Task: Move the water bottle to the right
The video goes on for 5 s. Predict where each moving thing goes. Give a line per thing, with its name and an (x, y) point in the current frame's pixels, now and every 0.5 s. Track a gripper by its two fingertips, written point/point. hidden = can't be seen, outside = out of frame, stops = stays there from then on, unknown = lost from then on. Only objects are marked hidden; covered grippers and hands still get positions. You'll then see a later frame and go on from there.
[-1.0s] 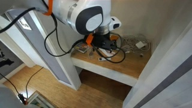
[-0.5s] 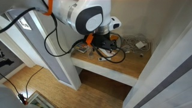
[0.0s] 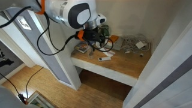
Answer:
clear plastic water bottle: (90, 52) (90, 52) (90, 52) (90, 52) (90, 52) (94, 51) (98, 49) (103, 48) (108, 48) (115, 48) (131, 50)
gripper: (101, 46)/(90, 44) (92, 41)/(83, 41) (92, 42)/(83, 43) (92, 44)/(84, 44) (92, 44)/(86, 45) (91, 45)/(88, 45) (93, 43)/(90, 43) (107, 39)/(104, 39) (113, 38)/(109, 37) (116, 38)/(113, 37) (133, 42)/(130, 40)

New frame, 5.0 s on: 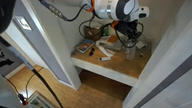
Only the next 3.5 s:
clear plastic water bottle: (131, 50) (139, 55) (141, 58) (142, 60) (142, 62) stops
gripper: (133, 42)/(130, 40) (141, 47)/(139, 45) (142, 51)/(141, 48) (144, 54)/(143, 51) (145, 55)/(144, 53) (147, 52)/(144, 46) (138, 43)/(132, 38) (127, 42)/(119, 38)

